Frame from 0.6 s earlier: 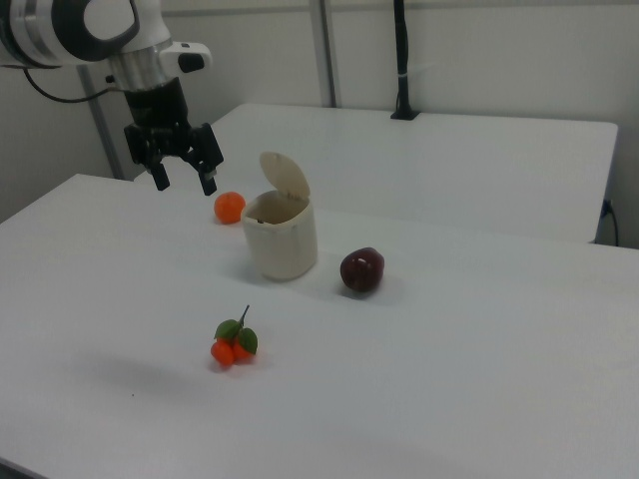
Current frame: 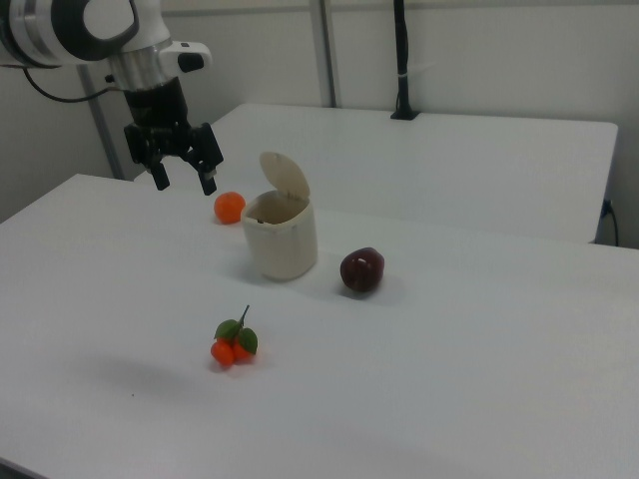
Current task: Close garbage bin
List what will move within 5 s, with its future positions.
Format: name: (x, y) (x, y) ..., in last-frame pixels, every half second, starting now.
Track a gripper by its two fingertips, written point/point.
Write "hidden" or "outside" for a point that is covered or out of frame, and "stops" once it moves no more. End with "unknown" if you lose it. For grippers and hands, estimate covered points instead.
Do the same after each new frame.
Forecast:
cream garbage bin lid: (285, 176) (285, 176) (285, 176) (285, 176) (285, 176) (285, 176) (285, 176) (284, 178) (281, 187) (278, 195) (277, 200)
gripper: (212, 193)/(169, 189) (208, 196)/(175, 193) (193, 199)/(192, 199) (206, 191)/(205, 191) (247, 167)/(247, 167) (278, 148)/(278, 148) (289, 141)/(289, 141) (290, 145)/(290, 145) (288, 163)/(288, 163) (273, 189)/(272, 189) (263, 205)/(263, 205)

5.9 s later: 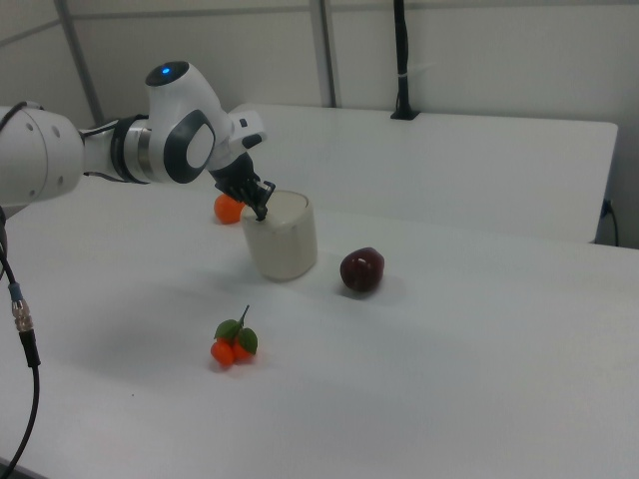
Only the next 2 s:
gripper: (266, 214)/(266, 214) (266, 214)/(266, 214) (265, 213)/(265, 213) (236, 197)/(236, 196) (191, 201)/(191, 201)

